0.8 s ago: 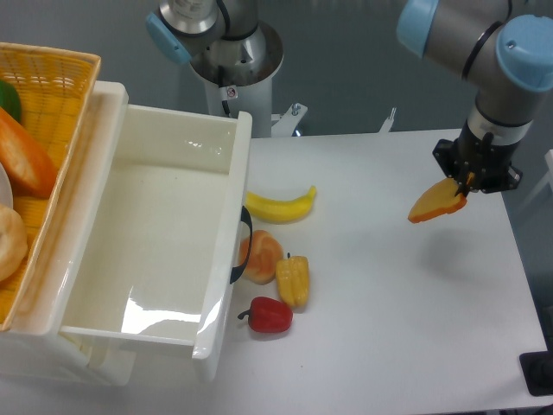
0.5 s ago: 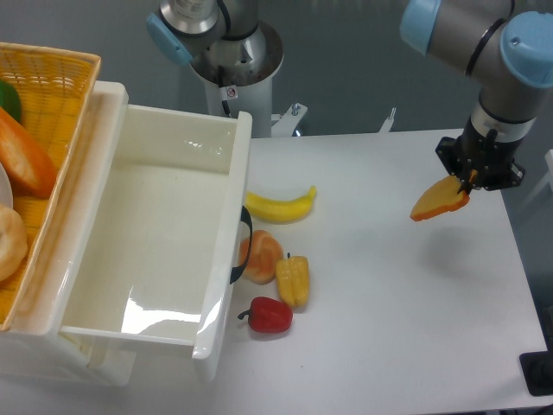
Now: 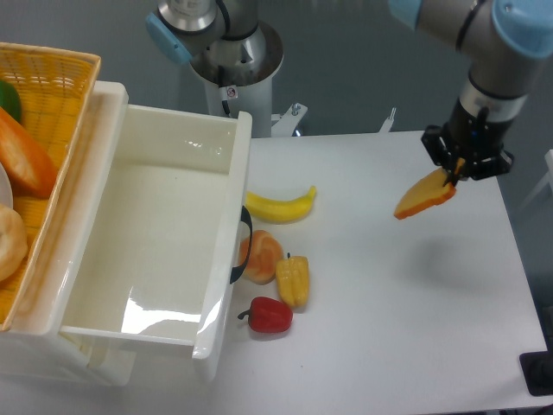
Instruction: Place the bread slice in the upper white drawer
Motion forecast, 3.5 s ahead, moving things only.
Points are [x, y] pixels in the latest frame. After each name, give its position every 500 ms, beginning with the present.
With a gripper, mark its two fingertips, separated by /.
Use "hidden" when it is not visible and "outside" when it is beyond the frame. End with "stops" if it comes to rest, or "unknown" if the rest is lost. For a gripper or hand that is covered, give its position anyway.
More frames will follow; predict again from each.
bread slice: [425, 194] [370, 204] [321, 202] [270, 201] [216, 206] [197, 217] [207, 220] [189, 218]
gripper: [452, 183]/[452, 183] [398, 186]/[398, 186] [343, 180]/[343, 180] [312, 174]/[312, 174] [244, 181]/[244, 181] [221, 202]/[189, 192] [249, 202]/[189, 184] [289, 210]/[229, 195]

